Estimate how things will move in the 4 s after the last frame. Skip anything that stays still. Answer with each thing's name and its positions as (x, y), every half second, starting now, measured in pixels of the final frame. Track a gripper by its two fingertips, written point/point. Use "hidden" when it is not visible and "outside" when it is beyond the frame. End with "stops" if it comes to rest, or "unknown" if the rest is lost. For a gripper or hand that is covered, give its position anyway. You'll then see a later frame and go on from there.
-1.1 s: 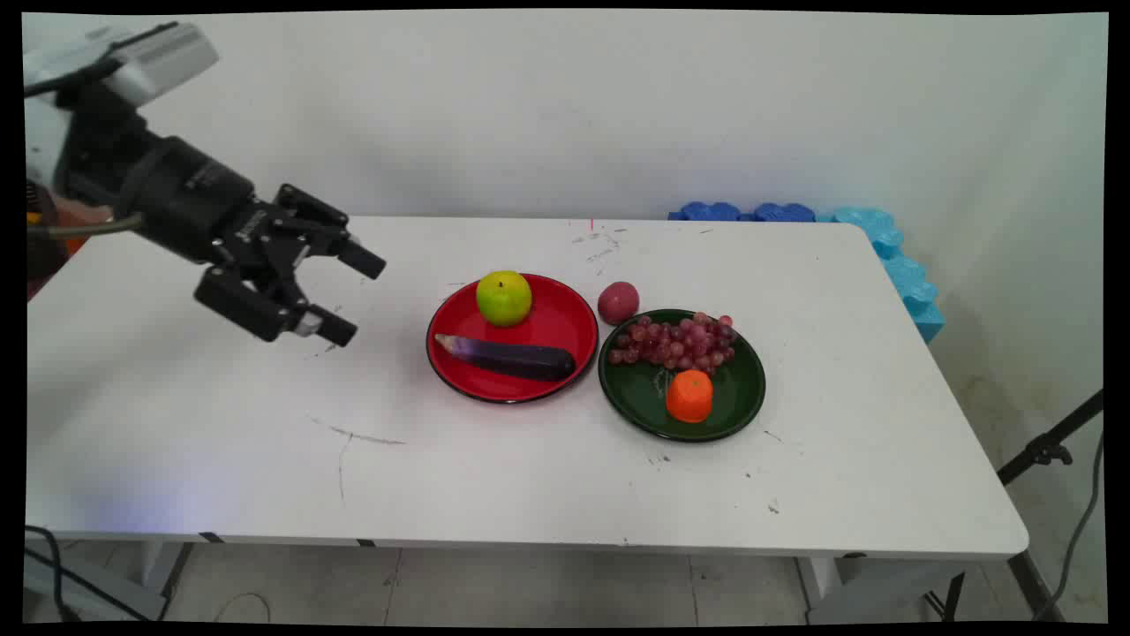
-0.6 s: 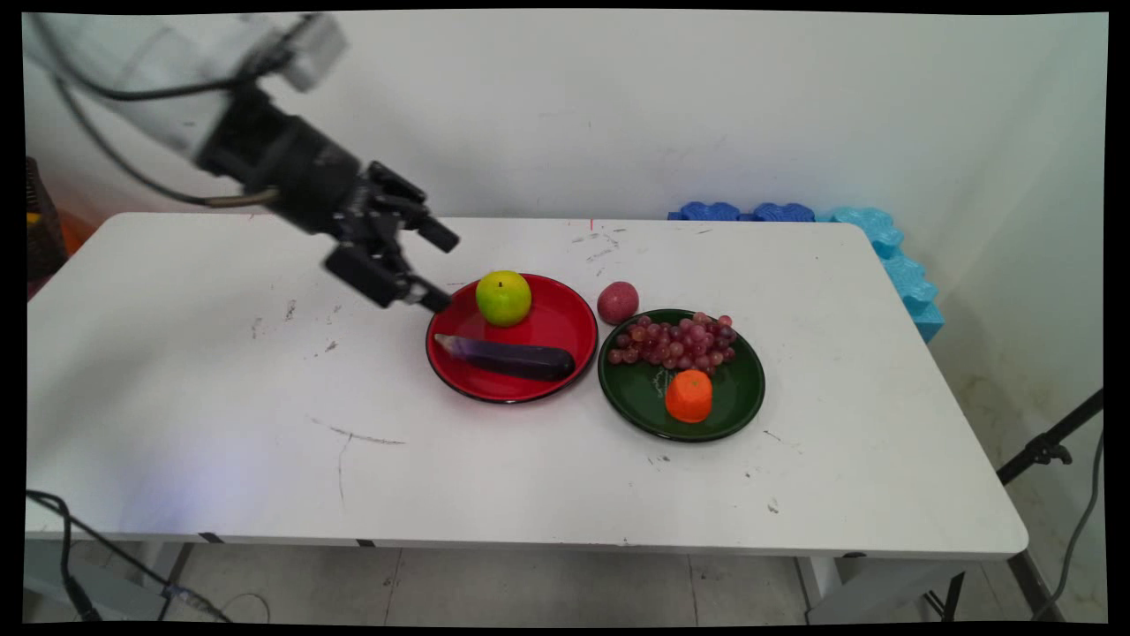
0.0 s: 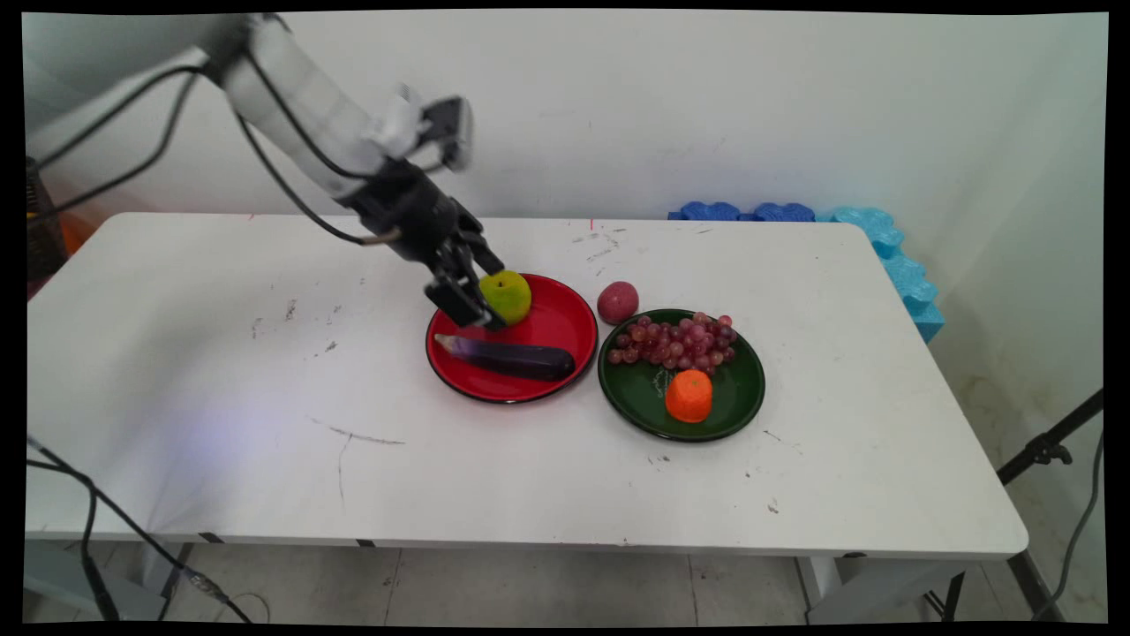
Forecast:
purple eggplant: (508, 359) (508, 359) (508, 359) (511, 360) (542, 350) (573, 340) (600, 356) (610, 425) (613, 464)
black robot gripper: (494, 325)/(500, 270) (496, 356)/(517, 302) (497, 373)/(515, 325) (502, 377)/(511, 346) (536, 369)/(545, 336) (569, 360)/(578, 327) (597, 378)/(605, 343) (605, 449)/(611, 411) (606, 490)/(611, 450)

